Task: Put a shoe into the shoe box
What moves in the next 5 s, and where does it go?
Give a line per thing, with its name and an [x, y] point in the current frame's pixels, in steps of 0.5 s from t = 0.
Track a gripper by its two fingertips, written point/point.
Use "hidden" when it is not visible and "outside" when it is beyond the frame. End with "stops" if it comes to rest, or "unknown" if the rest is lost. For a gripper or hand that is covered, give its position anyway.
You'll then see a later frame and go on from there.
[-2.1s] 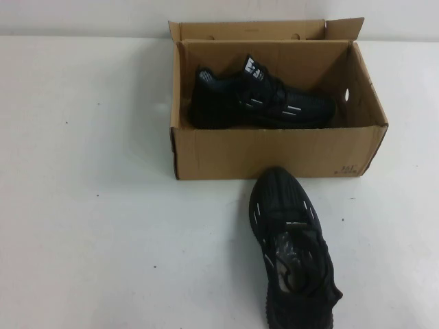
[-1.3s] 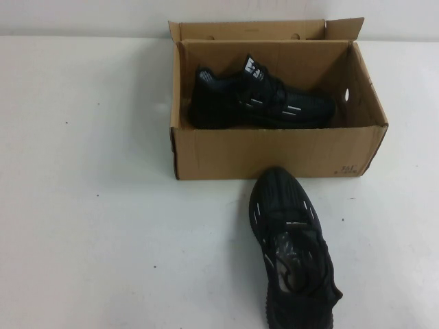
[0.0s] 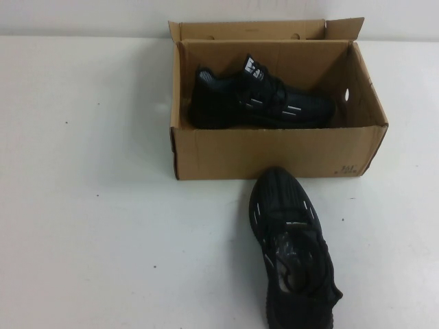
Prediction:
black sneaker with white stripes: [294, 252] [294, 252] [294, 252] [294, 252] [294, 252] [294, 252] [295, 232] [310, 166] [316, 184] [310, 192] [315, 198]
robot's left gripper: outside outside outside outside [8, 254]/[8, 254] [10, 261]/[10, 261] [42, 264]/[42, 264] [157, 228]/[157, 228] [183, 177]/[188, 165] [198, 147]/[214, 115] [226, 144]/[229, 139]
robot's right gripper: outside outside outside [372, 203]/[372, 203] [280, 262]/[296, 255] [255, 286]/[273, 279] [284, 246]/[285, 245] [350, 199]/[350, 198] [362, 216]/[362, 214] [349, 227]/[349, 225] [352, 233]/[352, 231]

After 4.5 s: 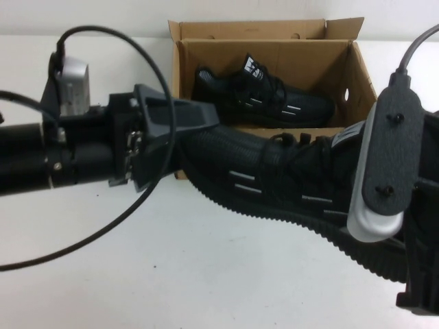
black sneaker with white stripes: [310, 192] [315, 198] [321, 205] [322, 204] [318, 193] [324, 187] [333, 183] [343, 179] [331, 132] [310, 80] [280, 96]
robot's left gripper: [198, 147]/[214, 115] [226, 144]/[229, 139] [230, 145]/[234, 141] [215, 135]/[220, 131] [222, 114]/[226, 111] [225, 116]/[229, 112] [222, 116]/[238, 100] [151, 87]/[167, 65] [99, 83]/[100, 83] [25, 88]/[25, 88] [22, 117]/[22, 117]
robot's right gripper: [349, 227]/[349, 225] [352, 233]/[352, 231] [316, 247]/[356, 194] [343, 149]/[399, 174] [313, 140]/[342, 189] [310, 118]/[325, 150] [302, 139]/[303, 141] [327, 136]/[328, 137] [347, 89]/[348, 90] [288, 47]/[289, 47] [255, 68]/[256, 68]

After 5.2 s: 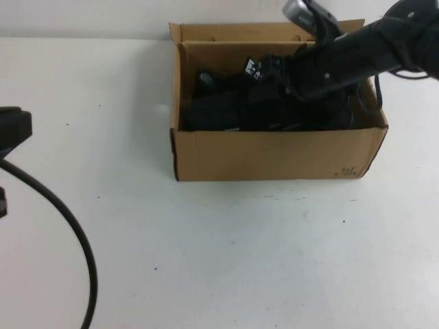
black sneaker with white stripes: [272, 114] [272, 120] [275, 119] [278, 120] stops
robot's left gripper: [22, 117]/[22, 117] [23, 118]/[23, 118] [1, 177]/[1, 177] outside [10, 152]/[10, 152] [33, 186]/[33, 186] [45, 190]/[45, 190] [47, 188]/[47, 188] outside outside outside
robot's right gripper: [252, 98]/[253, 98] [242, 106]/[253, 112] [268, 60]/[285, 61] [260, 32]/[276, 36] outside outside outside outside stops

